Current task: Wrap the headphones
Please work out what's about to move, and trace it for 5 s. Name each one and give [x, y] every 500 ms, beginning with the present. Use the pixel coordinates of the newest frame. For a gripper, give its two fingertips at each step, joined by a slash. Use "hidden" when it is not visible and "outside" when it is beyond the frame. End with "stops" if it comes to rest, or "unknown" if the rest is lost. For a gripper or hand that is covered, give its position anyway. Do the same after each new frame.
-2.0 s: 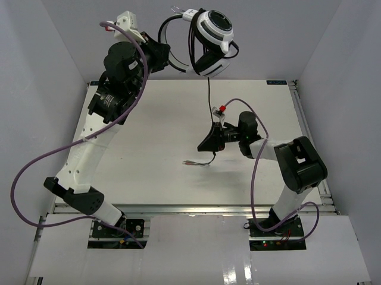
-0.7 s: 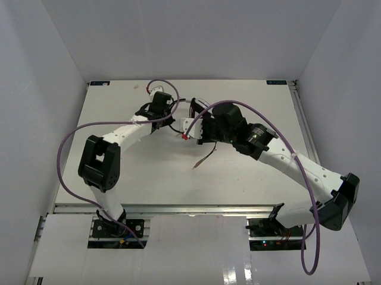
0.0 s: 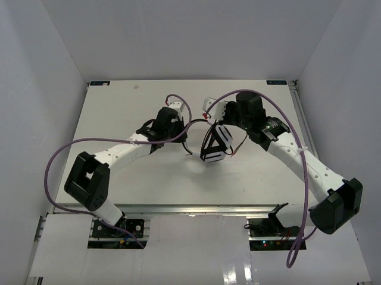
black and white wired headphones: [210, 141] [213, 136] [215, 130] [216, 112] [209, 99] [200, 94] [200, 93] [203, 107] [211, 131] [217, 142] [223, 135]
robot's left gripper: [186, 136]/[187, 136] [188, 135]/[189, 135] [191, 121]/[192, 121] [191, 96]/[192, 97] [181, 92]/[182, 92] [175, 105]/[176, 105] [181, 103]/[181, 103] [181, 109]/[182, 108] [186, 124]/[187, 124] [192, 137]/[193, 137] [198, 130]/[199, 130]
robot's right gripper: [226, 109]/[226, 107] [230, 108]/[231, 106] [217, 122]/[218, 120] [202, 132]/[203, 127] [205, 138]/[205, 137] [212, 140]/[213, 139] [218, 134]/[219, 133] [221, 119]/[222, 117] [228, 83]/[229, 81] [256, 71]/[257, 70] [242, 71]/[244, 70]

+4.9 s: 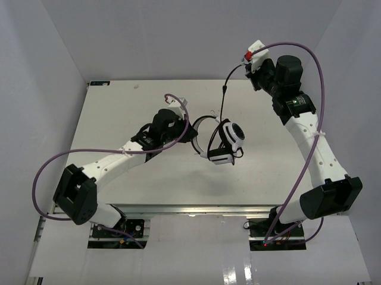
black and white wired headphones: [220, 141] [232, 121] [231, 123] [221, 158] [208, 153] [204, 154] [205, 163] [203, 151] [207, 121] [199, 104] [194, 118]
robot's left gripper: [196, 132]/[197, 133] [209, 117]/[210, 117] [206, 122]/[207, 122] [197, 153]/[198, 153] [181, 137]/[182, 137] [178, 142]/[179, 143] [181, 156]/[182, 156] [173, 137]/[174, 138] [183, 112]/[184, 112] [175, 118]/[176, 117] [169, 134]/[169, 134]
robot's right gripper: [246, 71]/[247, 69] [230, 74]/[231, 72] [233, 71]/[234, 69] [253, 59]/[255, 58] [252, 75]/[254, 74] [257, 72]/[259, 72] [253, 71]/[254, 71] [245, 82]/[246, 82] [221, 120]/[222, 119] [216, 136]/[217, 135] [208, 152]/[209, 152]

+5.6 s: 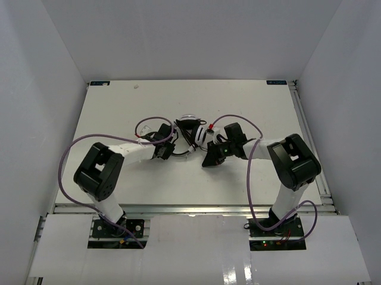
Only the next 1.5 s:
robot's left gripper: [170, 151]/[171, 150] [174, 150]/[178, 145] [166, 143]/[180, 130] [151, 146]/[167, 149]
robot's right gripper: [202, 165]/[202, 165] [198, 164]/[204, 160] [223, 155]/[234, 147] [241, 138]/[257, 127]

